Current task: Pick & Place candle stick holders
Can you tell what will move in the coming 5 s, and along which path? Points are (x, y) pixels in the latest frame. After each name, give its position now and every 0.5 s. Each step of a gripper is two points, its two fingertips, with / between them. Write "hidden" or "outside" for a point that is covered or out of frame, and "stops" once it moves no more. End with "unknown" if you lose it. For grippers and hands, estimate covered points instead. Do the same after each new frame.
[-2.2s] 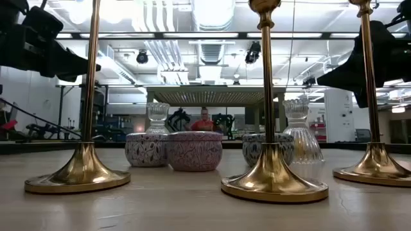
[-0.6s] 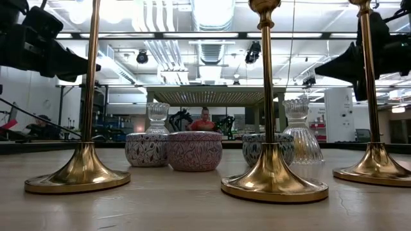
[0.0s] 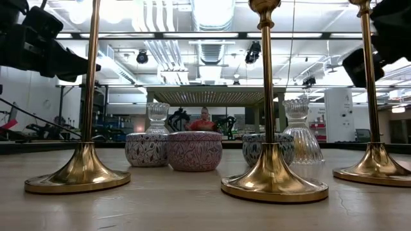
medium brass candlestick holder: (372, 90) (372, 90) (372, 90) (375, 90) (385, 77) (378, 36) (339, 5) (286, 14) (257, 31) (250, 61) (248, 64)
robot's right gripper: (380, 22)/(380, 22) outside/(380, 36) (391, 42)/(353, 62) (368, 39)/(350, 49) (359, 31)/(358, 32) outside outside outside (248, 20)/(248, 20) (244, 59)/(245, 59) (243, 66)/(243, 66)

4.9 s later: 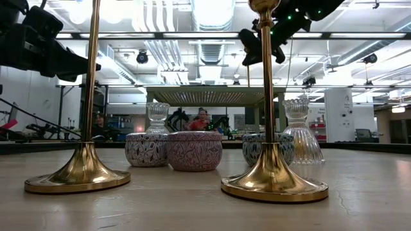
robot's right gripper: (243, 65)/(243, 65) (243, 66)/(243, 66) (242, 68)/(244, 69) (241, 73)/(247, 75) (256, 69)/(262, 72) (276, 26)/(270, 40) (303, 19)/(284, 41) outside/(305, 6) (333, 14)/(333, 15) (344, 19)/(344, 19) (362, 23)/(362, 23)

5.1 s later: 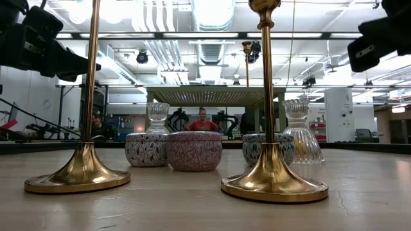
tall brass candlestick holder: (89, 74) (89, 74) (89, 74) (89, 74) (89, 74) (89, 74) (89, 74) (103, 66) (134, 46) (183, 13) (187, 17)
robot's left gripper: (99, 74)/(97, 73) (99, 72)/(97, 71) (89, 33)/(85, 28) (75, 32)/(67, 25) (83, 6)/outside (106, 14)/(94, 2) (120, 9)/outside (128, 2)/outside outside outside outside
robot's right gripper: (362, 29)/(362, 29) (358, 45)/(358, 45) (358, 46)/(358, 46) (358, 48)/(358, 48) (352, 51)/(352, 51) (349, 53)/(349, 53) (347, 53)/(347, 53) (347, 53)/(347, 53) stops

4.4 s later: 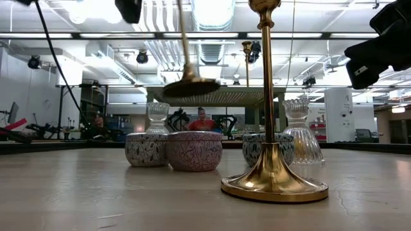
tall brass candlestick holder: (182, 13) (186, 16) (190, 19) (180, 50) (182, 56) stops
robot's left gripper: outside outside outside (177, 35)/(178, 34) (181, 44)/(182, 43) (180, 49)/(181, 48) (178, 53)/(182, 53) (168, 62)/(175, 62) (164, 51)/(168, 47) (128, 26)/(121, 13) (121, 34)/(112, 21)
robot's right gripper: (347, 53)/(347, 53) (347, 52)/(347, 52) (347, 50)/(347, 50) (346, 48)/(346, 48) (346, 47)/(346, 47) (346, 47)/(346, 47) (346, 47)/(346, 48) (346, 47)/(346, 47) (343, 32)/(343, 32) (349, 36)/(349, 36) outside

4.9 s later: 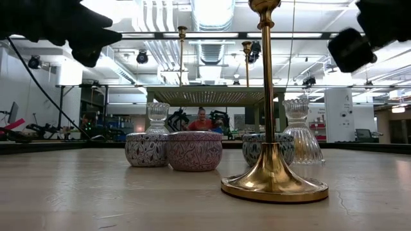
short brass candlestick holder: (270, 98) (270, 98) (270, 98) (270, 98) (270, 98) (258, 89) (219, 53) (188, 5) (204, 31) (213, 57) (218, 64)
robot's left gripper: (122, 35)/(114, 23) (119, 31)/(109, 18) (118, 29)/(109, 16) (106, 47)/(95, 37) (103, 53)/(94, 44) stops
robot's right gripper: (358, 3)/(358, 3) (322, 17)/(308, 29) (292, 57)/(267, 74) (267, 47)/(251, 61) (259, 52)/(244, 66) (244, 46)/(242, 48) (201, 5)/(201, 6) outside (203, 21)/(203, 21) (213, 50)/(213, 50) (217, 57)/(218, 57)

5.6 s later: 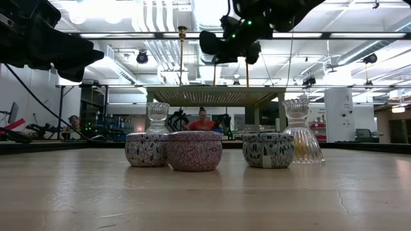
robot's right gripper: (213, 63)/(214, 63) (210, 69)/(210, 69) (210, 71)/(211, 71) (209, 75)/(215, 75) (209, 79)/(218, 79) (205, 68)/(213, 68) (205, 47)/(210, 47) (226, 42)/(228, 42) (266, 37)/(261, 39) (295, 50)/(289, 53) (309, 58)/(306, 59)

